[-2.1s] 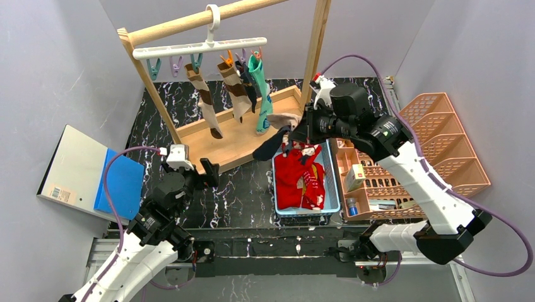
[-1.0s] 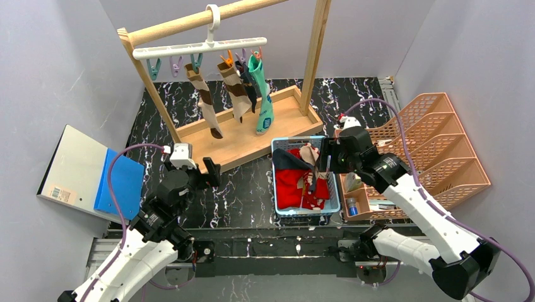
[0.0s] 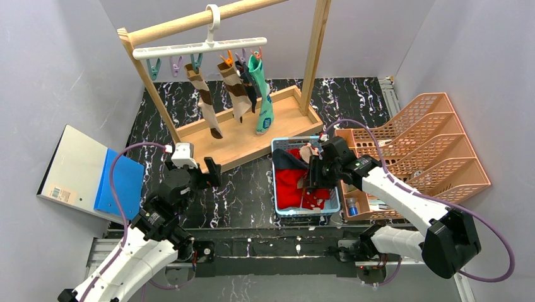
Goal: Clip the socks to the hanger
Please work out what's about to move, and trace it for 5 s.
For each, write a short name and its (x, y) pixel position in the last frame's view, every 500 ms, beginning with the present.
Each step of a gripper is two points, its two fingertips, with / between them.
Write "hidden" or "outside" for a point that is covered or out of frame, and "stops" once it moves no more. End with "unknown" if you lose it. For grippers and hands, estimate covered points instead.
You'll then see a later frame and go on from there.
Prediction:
navy blue sock: (290, 162) (293, 161) (284, 160) (275, 158) (265, 156) (262, 156) stops
robot's left gripper: (192, 163)/(218, 166) (191, 163)/(217, 165) (214, 145)/(238, 162) (240, 138)/(257, 165) (245, 129)/(260, 158) (256, 135)/(267, 166) (259, 135)/(268, 162) (271, 144)/(275, 157) (273, 149)/(274, 151) (263, 152)/(264, 154) (261, 167)/(261, 169)
robot's right gripper: (303, 186)/(312, 186) (308, 170)/(308, 170) (300, 152)/(300, 152) (283, 147)/(283, 147) (277, 146)/(277, 146) (274, 146)/(274, 146) (273, 145)/(273, 145) (272, 144)/(272, 144) (272, 144)/(275, 147) (286, 146)/(293, 141) (281, 158)/(284, 140)

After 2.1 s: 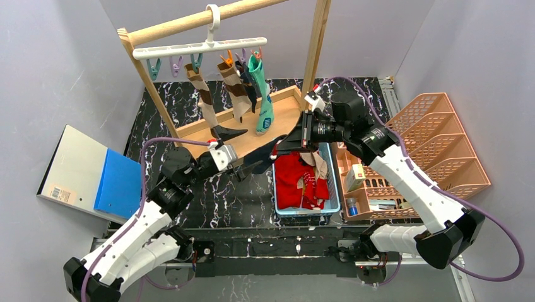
robot's left gripper: (247, 128)/(261, 158) (257, 137)/(266, 168) (261, 136)/(269, 160) (273, 146)/(275, 157) (271, 148)/(272, 150) (262, 156)/(263, 158) (260, 167)/(261, 169) (259, 169)/(259, 170) (249, 157)/(255, 170) (251, 160)/(254, 167) (256, 167)/(256, 168)
robot's right gripper: (277, 147)/(277, 147) (275, 146)/(275, 146) (273, 145)/(273, 145) (272, 145)/(272, 145) (272, 144)/(276, 148) (291, 150)/(297, 140) (277, 162)/(279, 144) (263, 164)/(263, 154) (263, 161)/(263, 161) (266, 165)/(266, 165) (263, 166)/(263, 166)

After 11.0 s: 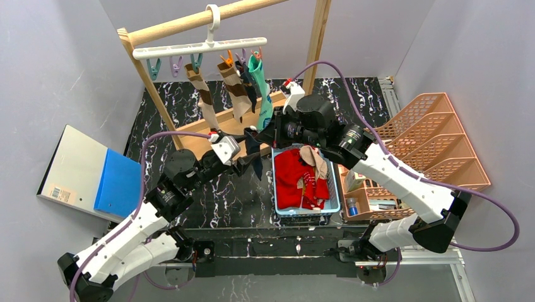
robot's left gripper: (247, 134)/(258, 149) (251, 136)/(256, 142) (250, 138)/(251, 139) (235, 132)/(250, 149) (242, 130)/(257, 148) (250, 136)/(254, 142) (235, 123)/(252, 138) (241, 120)/(260, 126) (245, 125)/(255, 127) (244, 126)/(245, 126) (243, 131)/(254, 138)
robot's right gripper: (257, 137)/(257, 137) (256, 138)/(256, 138) (258, 136)/(258, 136) (259, 137)/(259, 137) (259, 138)/(259, 138) (257, 139)/(257, 139) (261, 136)/(261, 136) (261, 132)/(261, 132) (261, 132)/(261, 132) (266, 127)/(266, 127) (263, 125)/(263, 125)

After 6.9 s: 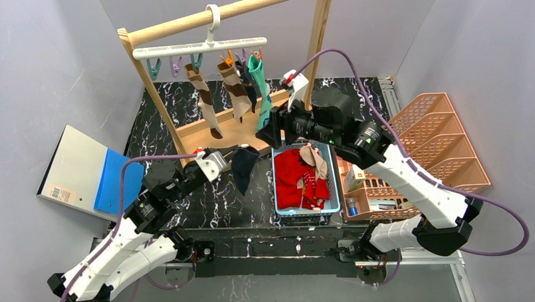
navy blue sock: (243, 169) (220, 158) (196, 147) (184, 143) (181, 141) (178, 139) (177, 141) (178, 141) (179, 141) (181, 140) (185, 136)
white hanger with clips: (201, 48) (201, 48) (201, 48) (201, 48) (201, 48) (201, 48) (200, 46) (200, 42) (205, 44) (210, 44) (219, 45)
brown and cream striped sock: (205, 100) (205, 100) (205, 100) (205, 100) (204, 98) (207, 96) (205, 103) (203, 94) (208, 98) (211, 99) (217, 103)
brown and cream striped sock: (236, 90) (236, 90) (236, 90) (236, 90) (236, 90) (236, 90) (235, 90) (234, 87) (237, 87) (240, 87) (246, 86)
dark patterned sock: (248, 85) (248, 85) (248, 85) (248, 85) hidden hidden hidden hidden (253, 83) (255, 82) (264, 77)
teal sock: (262, 94) (262, 94) (262, 94) (262, 94) (262, 94) (262, 94) (259, 94) (258, 92) (267, 90) (269, 89) (281, 83)
robot's left gripper: (237, 144)/(238, 146) (205, 143)/(207, 144) (178, 135)/(180, 135) (166, 129)/(168, 129) (158, 125)/(160, 126) (158, 125)/(160, 126) (157, 126)/(159, 126) (157, 126)/(160, 126) (159, 126)/(161, 127) (162, 124)/(164, 125) (164, 118)/(166, 118)
robot's right gripper: (256, 133)/(268, 124) (249, 108)/(269, 98) (218, 93)/(234, 82) (188, 80)/(200, 73) (176, 76)/(188, 70) (167, 88)/(179, 81) (166, 54)/(182, 49) (168, 54)/(182, 50) (171, 55)/(182, 52) (174, 53)/(179, 52) (181, 62)/(186, 60)

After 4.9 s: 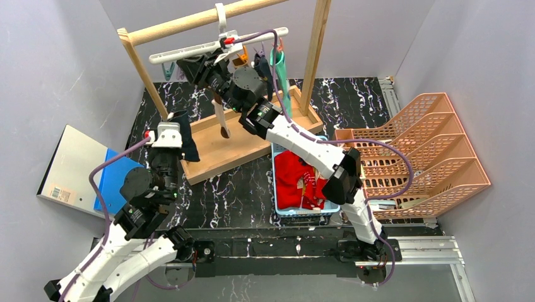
navy blue sock: (184, 137) (192, 133) (208, 132) (206, 128) (204, 125) (206, 124) (206, 122) (206, 119) stops
brown and cream striped sock: (217, 103) (218, 102) (221, 101) (226, 104) stops
brown and cream striped sock: (247, 86) (245, 84) (247, 82) (251, 78) stops
dark patterned sock: (264, 78) (258, 75) (259, 71) (261, 66) stops
teal sock: (282, 83) (271, 80) (270, 78) (272, 72) (274, 68) stops
robot's left gripper: (164, 120)/(166, 121) (174, 118)/(176, 118) (196, 115)/(198, 115) (187, 111)/(189, 111) (188, 109)/(190, 109) (188, 104)/(190, 104) (188, 101)/(190, 101) stops
robot's right gripper: (179, 61)/(184, 59) (184, 65)/(189, 62) (190, 69)/(196, 66) (198, 72)/(204, 69) (202, 73)/(207, 70) (202, 75)/(207, 71) stops

